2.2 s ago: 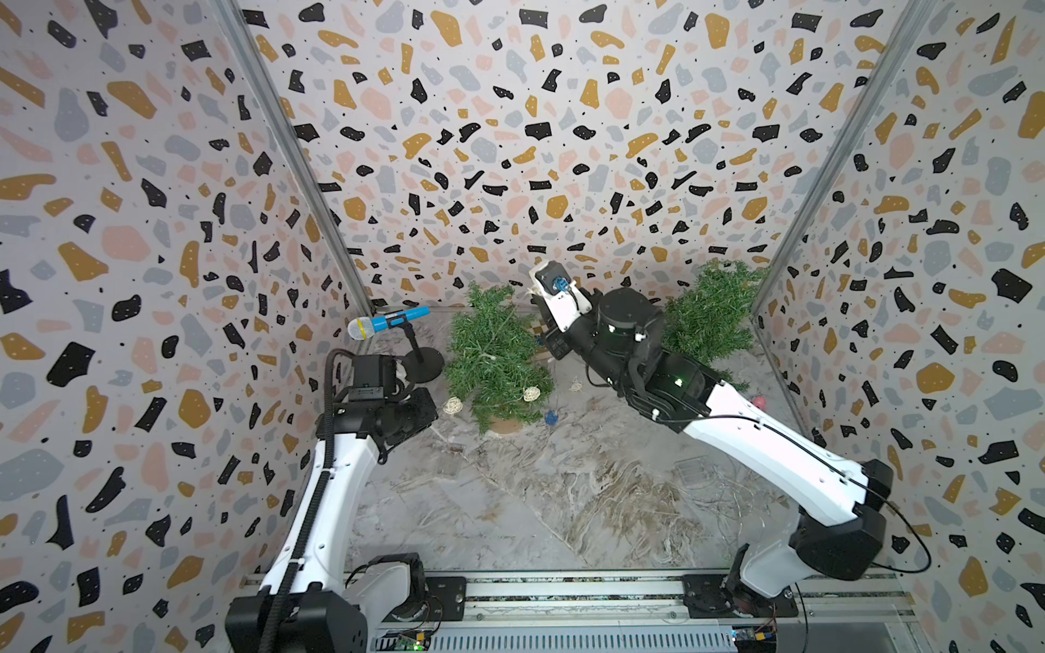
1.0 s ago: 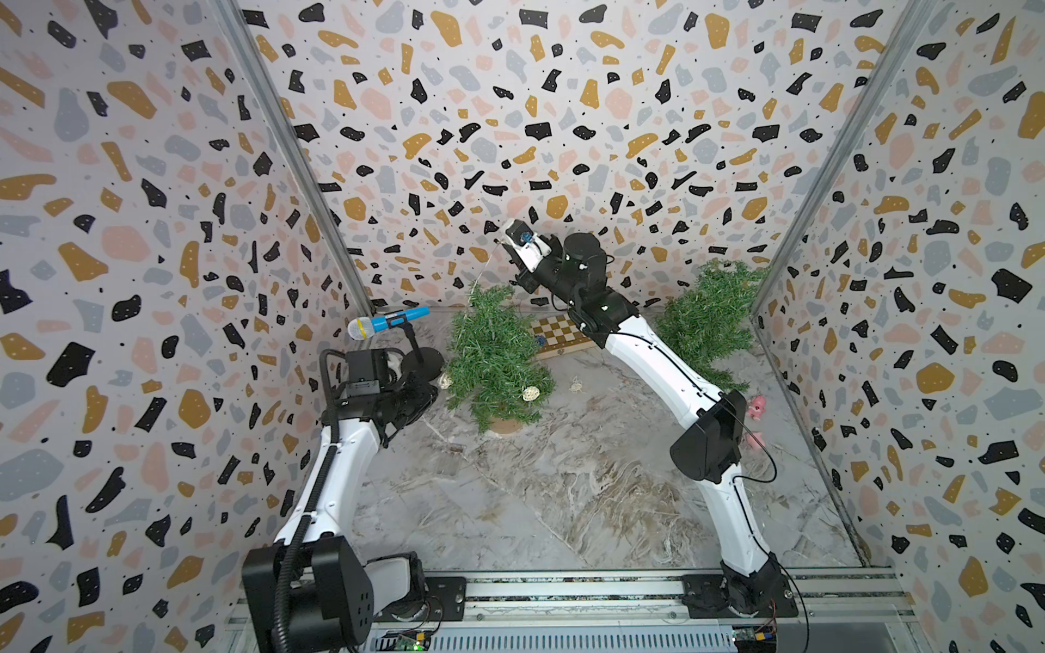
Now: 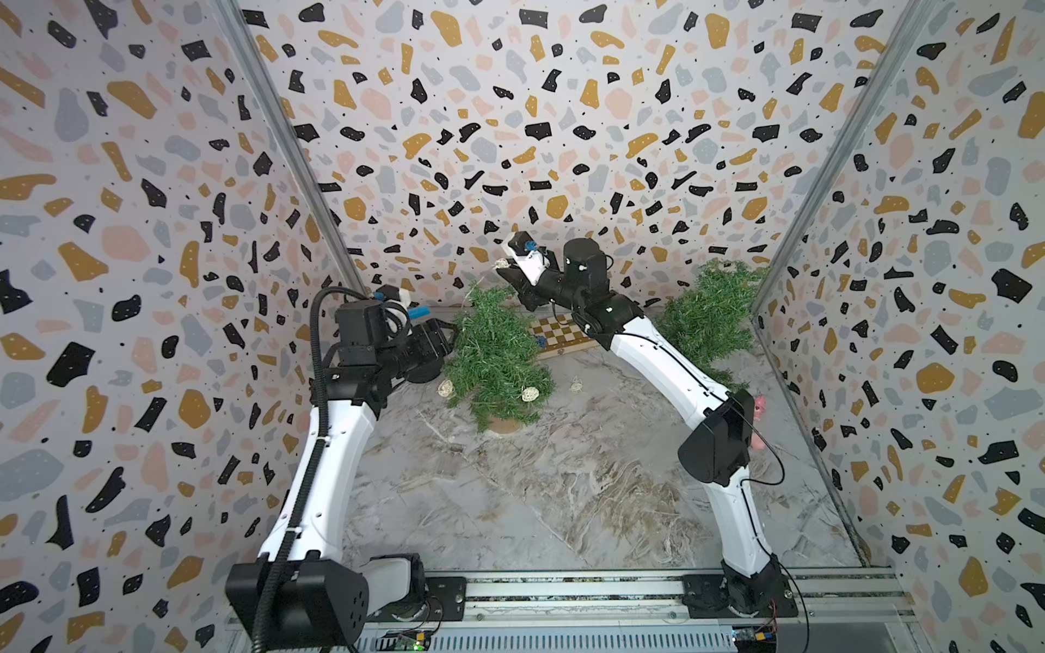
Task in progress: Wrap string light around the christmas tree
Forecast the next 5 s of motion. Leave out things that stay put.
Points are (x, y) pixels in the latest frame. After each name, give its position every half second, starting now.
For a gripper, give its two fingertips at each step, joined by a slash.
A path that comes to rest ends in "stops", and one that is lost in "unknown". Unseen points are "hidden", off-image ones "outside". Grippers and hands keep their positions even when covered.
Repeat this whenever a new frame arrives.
string light with woven balls: (498, 358) (498, 358) (499, 356) (503, 355) (510, 351) (514, 352) (519, 359) (526, 366) stops
robot's left gripper: (432, 341)/(455, 329) (462, 307)/(469, 307) (445, 273)/(445, 273) (449, 299)/(468, 295) (431, 323)/(453, 316) (461, 341)/(483, 338) (472, 353)/(493, 351) stops
robot's right gripper: (497, 270)/(502, 263) (496, 270)/(501, 264) (499, 265)/(505, 259) (540, 270)/(546, 266) (576, 277)/(583, 274) (575, 300)/(582, 296) (599, 305)/(610, 301) (589, 343)/(624, 342) (555, 362)/(573, 361) (555, 374)/(577, 368) (571, 382)/(594, 377)

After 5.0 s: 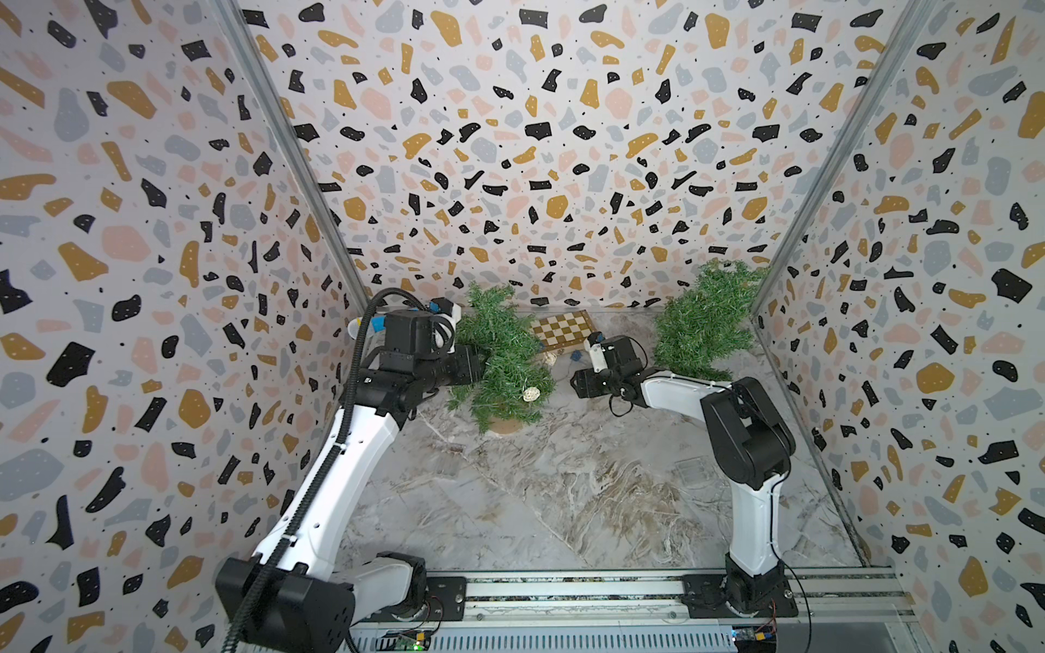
robot's right gripper: (571, 382)/(594, 377) (574, 382)/(580, 381) (610, 388)/(611, 388) (594, 403)/(594, 403) (595, 425)/(596, 425) (555, 435)/(568, 431) (582, 389)/(593, 387) (563, 421)/(577, 421) (591, 422)/(623, 418) (565, 380)/(585, 375) (543, 368)/(561, 360)

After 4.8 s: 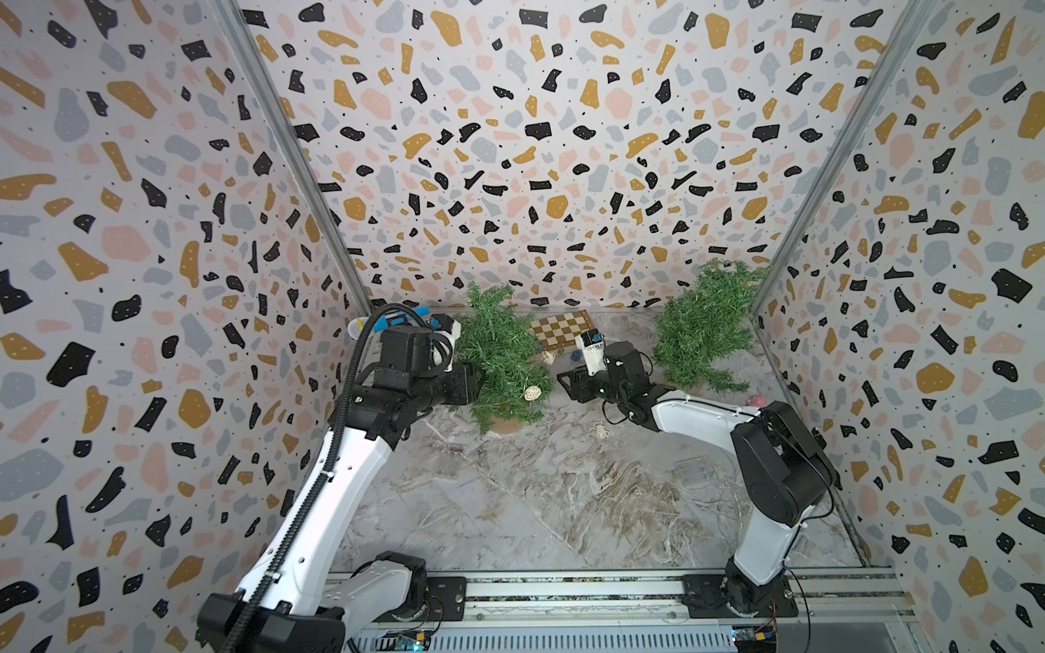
string light with woven balls: (532, 374) (532, 374) (532, 374) (537, 378) (535, 380) (528, 380) (525, 386) (515, 390) (501, 392) stops
robot's left gripper: (464, 375)/(486, 375) (466, 375)/(488, 375) (467, 375)/(488, 374) (482, 373)/(502, 373) (520, 380)/(545, 391) (559, 366)/(571, 372) (546, 397)/(547, 397) (506, 424)/(506, 424) (457, 412)/(457, 412) stops
robot's right gripper: (557, 377)/(574, 371) (532, 352)/(549, 346) (568, 342)/(570, 341) (577, 337)/(579, 336) (555, 341)/(555, 340) (547, 339)/(548, 339) (547, 345)/(550, 343) (545, 360)/(561, 353) (531, 362)/(549, 354) (512, 397)/(528, 380) (464, 472)/(480, 446)

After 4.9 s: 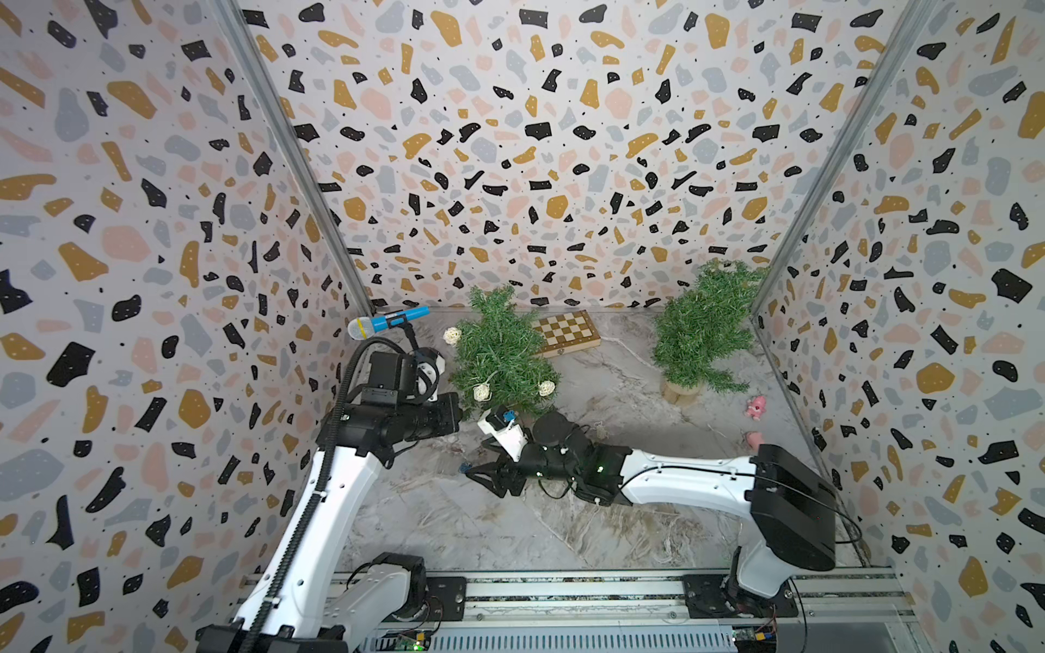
robot's left gripper: (461, 414)/(461, 414) (468, 415)/(468, 415) (415, 421)/(443, 411) (443, 463)/(457, 435) (462, 458)/(464, 425) (456, 471)/(460, 436) (464, 470)/(464, 435) (469, 464)/(469, 438) (478, 452)/(480, 426) (462, 457)/(468, 428) (476, 461)/(475, 428)
robot's right gripper: (467, 471)/(483, 445) (447, 450)/(461, 434) (452, 433)/(452, 433) (449, 418)/(449, 418) (455, 425)/(456, 425) (455, 432)/(455, 431) (456, 436)/(456, 436) (460, 442)/(460, 441) stops

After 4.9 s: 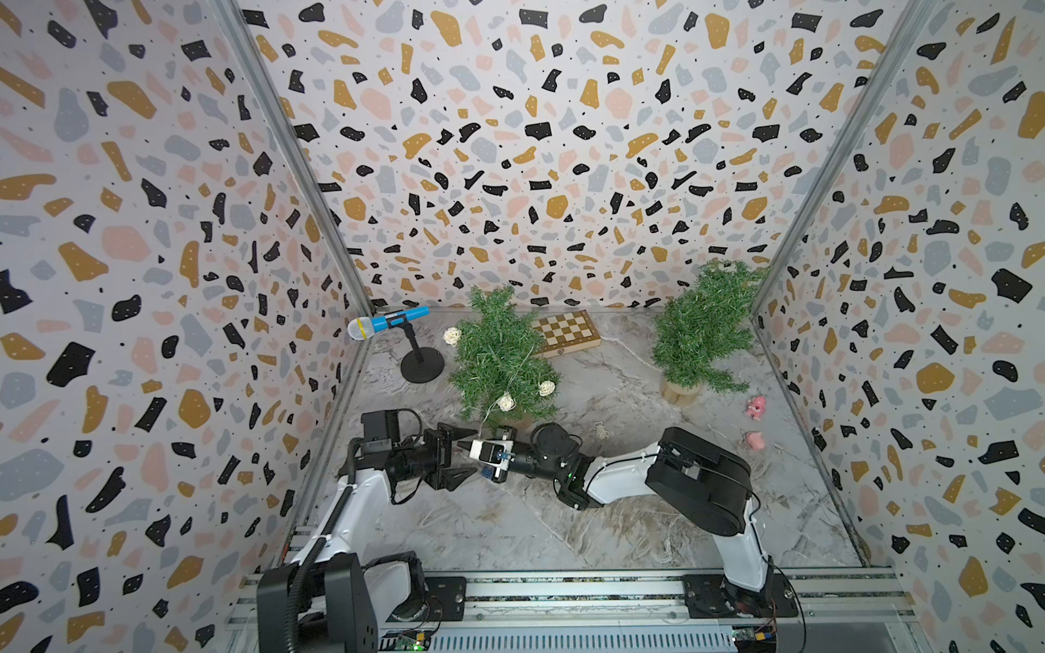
string light with woven balls: (508, 395) (508, 395) (508, 395) (505, 391) (500, 382) (499, 371) (502, 366) (498, 364) (499, 364) (491, 361) (483, 359)
small green christmas tree: (503, 361) (503, 361) (503, 361) (503, 361) (503, 361) (505, 361) (509, 359) (508, 356) (508, 356) (490, 352) (475, 349)
robot's left gripper: (475, 467)/(476, 433) (475, 444)/(473, 427) (471, 429)/(471, 429) (440, 412)/(440, 411) (414, 326)/(414, 326) (476, 281)/(476, 281) (483, 297)/(503, 294) (431, 298)/(459, 291) (441, 360)/(469, 353) (444, 359)/(471, 352) (452, 358)/(478, 351)
robot's right gripper: (459, 443)/(459, 442) (454, 449)/(455, 448) (457, 445)/(457, 444) (462, 457)/(471, 428) (495, 463)/(508, 429) (505, 466)/(518, 432) (506, 470)/(519, 438) (530, 427)/(549, 409) (553, 391)/(558, 391) (526, 403)/(531, 404) (512, 415)/(520, 416)

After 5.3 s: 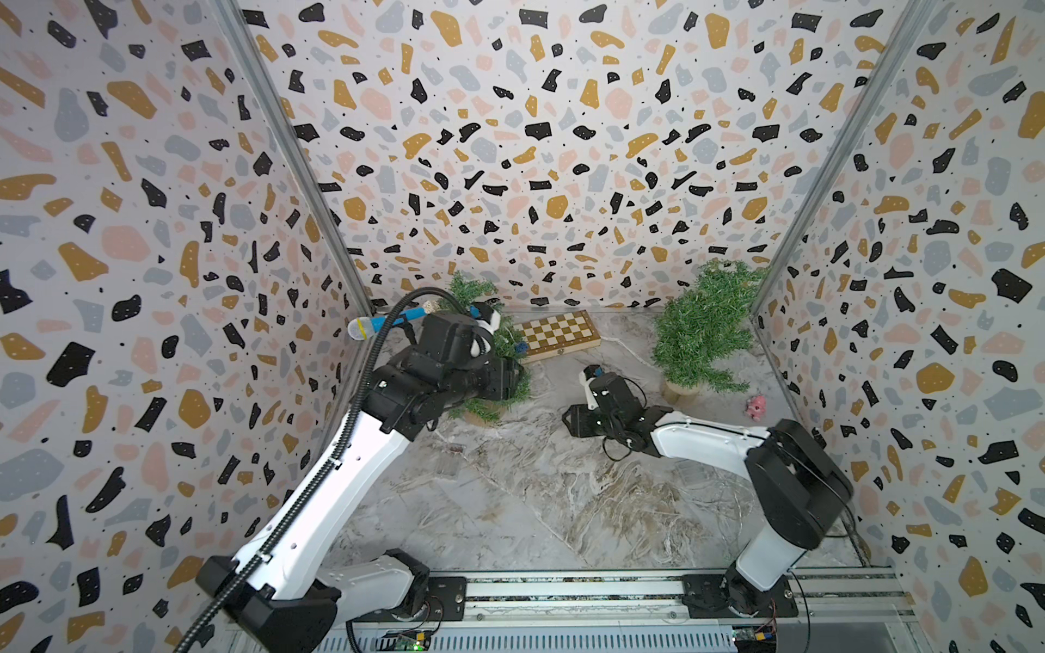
robot's left gripper: (494, 368)/(522, 371) (548, 383)/(575, 392) (542, 376)/(570, 386) (532, 360)/(576, 377) (571, 375)/(608, 390) (594, 397)/(625, 409) (591, 403)/(623, 416) (583, 402)/(616, 416) (608, 363)/(643, 377) (661, 351)/(694, 366) (646, 353)/(678, 364)
robot's right gripper: (562, 419)/(580, 417) (600, 431)/(615, 429) (530, 432)/(535, 431) (552, 427)/(574, 422) (652, 413)/(681, 418) (669, 396)/(696, 404) (669, 366)/(693, 377) (655, 374)/(675, 384) (662, 404)/(685, 413) (678, 411)/(698, 423) (674, 419)/(692, 432)

